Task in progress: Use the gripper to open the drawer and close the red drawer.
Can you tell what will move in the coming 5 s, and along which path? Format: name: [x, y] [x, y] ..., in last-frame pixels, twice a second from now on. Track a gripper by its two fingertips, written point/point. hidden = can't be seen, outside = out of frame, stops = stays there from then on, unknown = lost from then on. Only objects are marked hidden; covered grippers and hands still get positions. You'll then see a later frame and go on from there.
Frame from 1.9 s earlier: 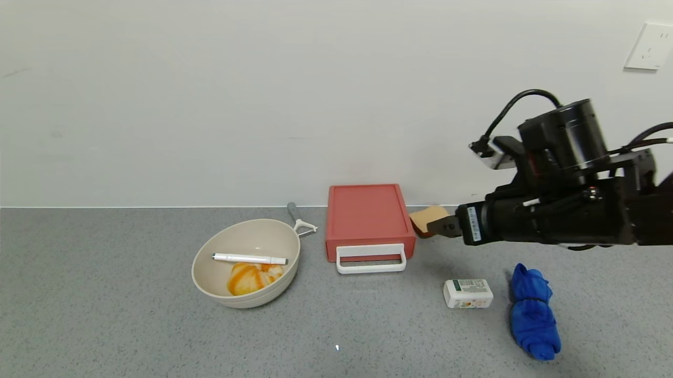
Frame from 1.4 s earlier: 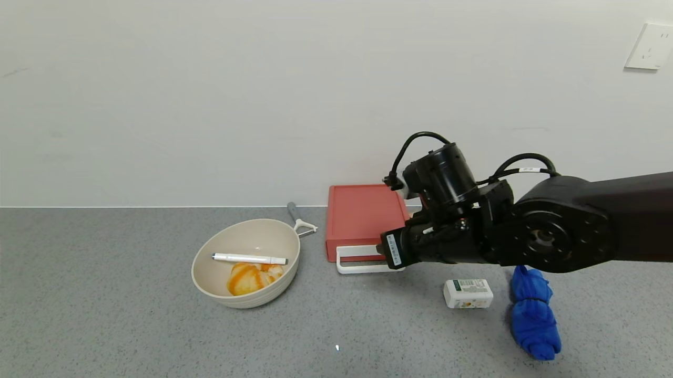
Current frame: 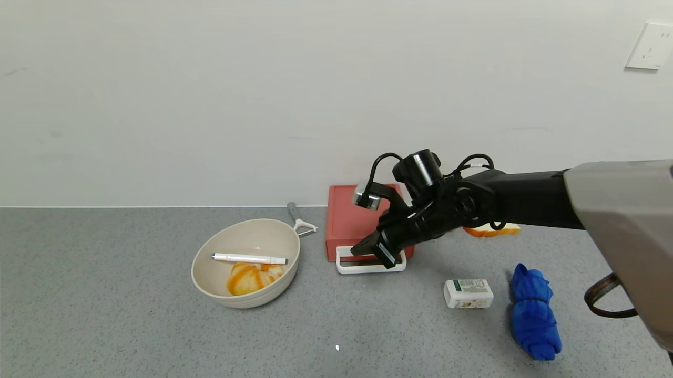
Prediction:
red drawer with white handle: [369, 229] [369, 229] [369, 229] [369, 229] [369, 229] [369, 230] [370, 235] [371, 241] [372, 251] [373, 261] [373, 267]
robot's right gripper: [353, 252]/[354, 250] [350, 256]/[351, 254] [357, 256]/[358, 254] [363, 257]/[364, 255] [365, 259]/[366, 258] [362, 265]/[363, 264] [363, 277]/[364, 275] [365, 289]/[365, 287] [367, 305]/[368, 303] [364, 321]/[365, 319] [361, 333]/[362, 331]

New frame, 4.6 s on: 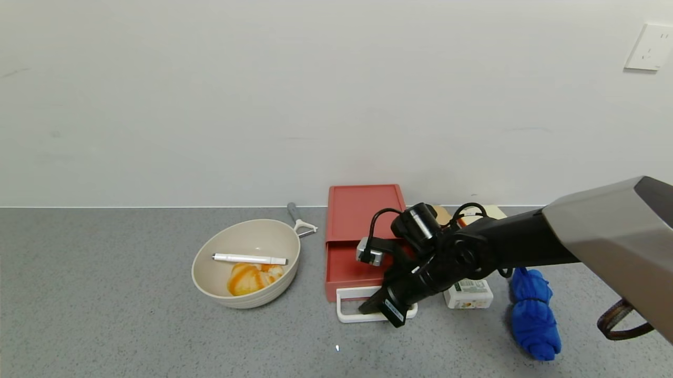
red drawer with white handle: [373, 264] [373, 267] [373, 268] [374, 268] [374, 268] [376, 275] [376, 283] [376, 291] [377, 295] stops
robot's right gripper: [363, 325]/[364, 322] [361, 334]/[362, 332] [359, 329]/[360, 327] [362, 322]/[363, 320] [362, 330]/[363, 328] [364, 347]/[365, 344] [362, 357]/[363, 354] [360, 365]/[362, 362] [359, 367]/[361, 364] [361, 346]/[363, 344] [364, 315]/[366, 312]

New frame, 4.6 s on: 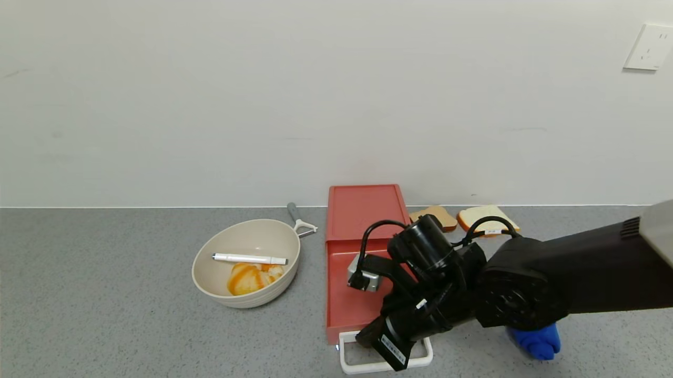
robot's right gripper: [361, 341]/[362, 338] [370, 307]/[372, 304] [425, 299]/[428, 297] [477, 309]/[480, 308] [488, 309]/[491, 307] [465, 329]/[468, 327] [408, 349]/[411, 347] [378, 344]/[381, 343] [366, 348]/[369, 347] [361, 337]/[364, 336] [358, 325]/[361, 324]

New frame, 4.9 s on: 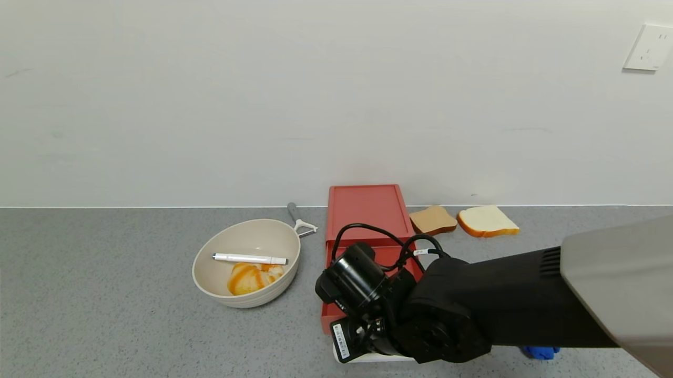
red drawer with white handle: [375, 291] [373, 288] [372, 287] [372, 287] [372, 287] [373, 279] [373, 268] [373, 257] [372, 246] [370, 234] [369, 229]
robot's right gripper: [357, 329]/[360, 328] [359, 317]/[362, 316] [369, 333]/[372, 331] [372, 335]/[375, 333] [377, 329]/[380, 328] [381, 315]/[383, 314] [377, 301]/[380, 300] [375, 288]/[378, 287] [372, 271]/[375, 270] [368, 257]/[371, 257] [369, 253]/[371, 252]

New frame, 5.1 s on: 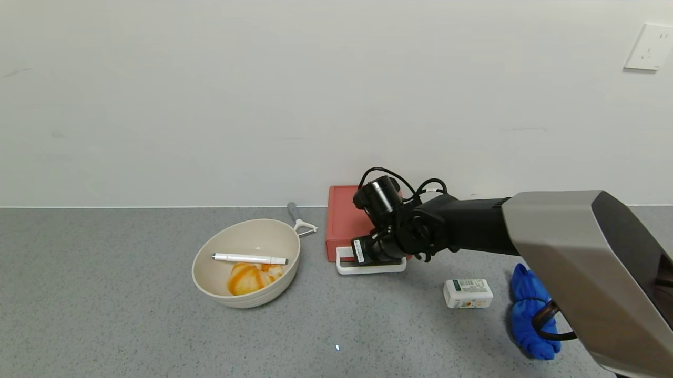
robot's right gripper: [369, 252]/[371, 252] [368, 252]/[371, 251] [374, 259]/[377, 259] [390, 254]/[392, 253] [404, 253]/[419, 246] [414, 260]/[446, 245] [446, 255]/[485, 240] [522, 264]/[566, 248] [627, 286]/outside outside outside

